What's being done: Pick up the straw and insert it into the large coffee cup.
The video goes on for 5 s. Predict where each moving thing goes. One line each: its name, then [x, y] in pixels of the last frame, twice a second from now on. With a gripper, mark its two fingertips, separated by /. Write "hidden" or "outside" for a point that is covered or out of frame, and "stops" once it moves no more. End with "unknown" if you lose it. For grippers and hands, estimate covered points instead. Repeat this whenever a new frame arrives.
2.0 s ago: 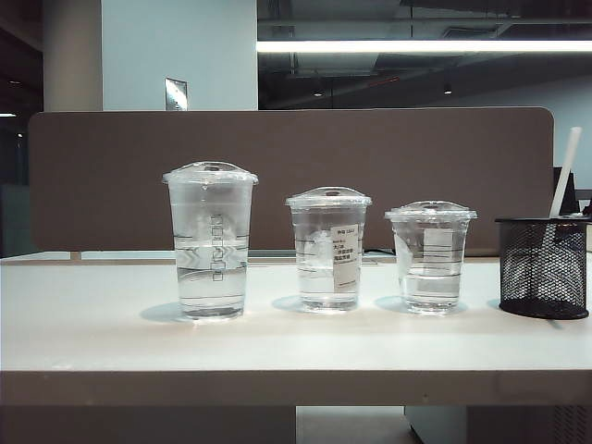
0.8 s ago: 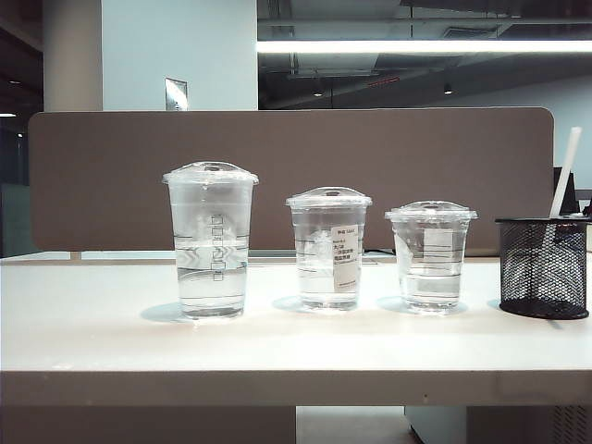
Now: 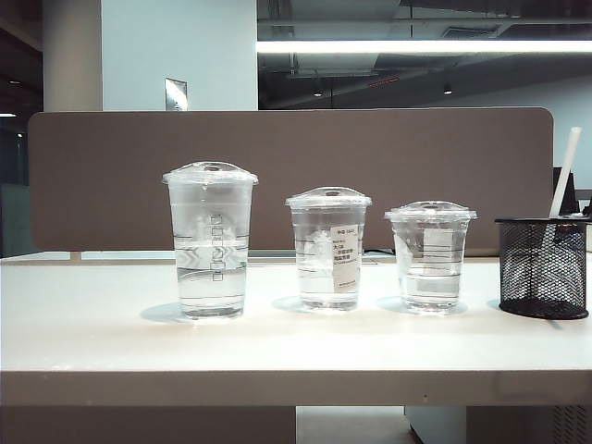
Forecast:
white plastic straw: [554, 216] [554, 216] [554, 216] [554, 216] [554, 216] [554, 216] [554, 216] [554, 216] [536, 172] [500, 50] [370, 1]
black mesh pen holder: [544, 268] [544, 268] [544, 268] [544, 268] [544, 268] [544, 268] [544, 268] [544, 268] [530, 267] [511, 263] [503, 262]
right gripper: outside outside outside outside outside [572, 177]/[590, 179] [561, 209]/[588, 209] [553, 190]/[569, 192] [554, 164]/[564, 166] outside outside

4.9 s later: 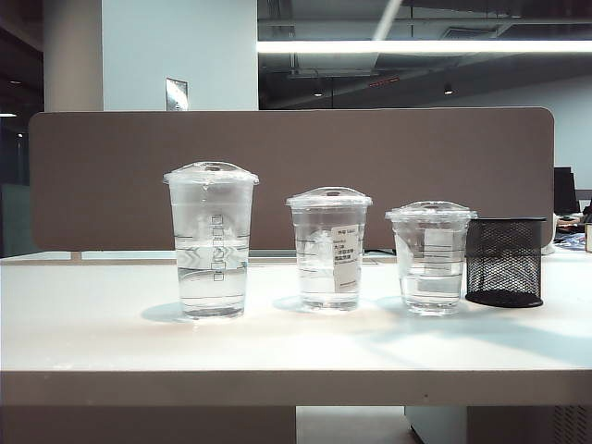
white plastic straw: [395, 0] [292, 10] [247, 36] [241, 50] [237, 61] [220, 117] [205, 186] [204, 206] stops
right gripper: outside outside outside outside [229, 3]/[250, 0] [207, 40]/[225, 42] outside outside outside outside outside

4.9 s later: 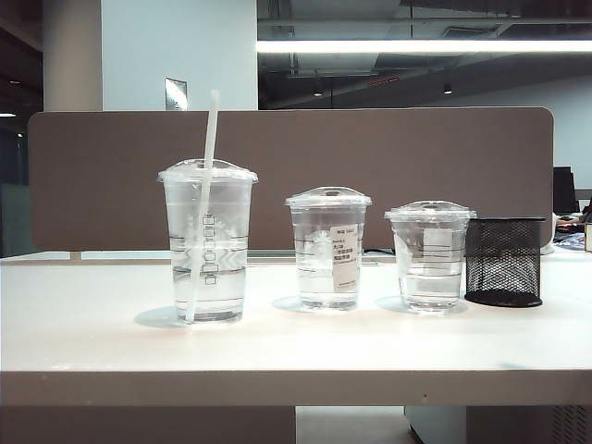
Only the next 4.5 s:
right gripper: outside outside [556, 243]/[561, 251] [562, 263]/[567, 274] [560, 273]/[567, 286] [560, 274]/[566, 288] outside outside outside outside
left gripper: outside [55, 117]/[54, 129] [44, 174]/[42, 185] [40, 199]/[38, 211] outside outside outside outside outside outside

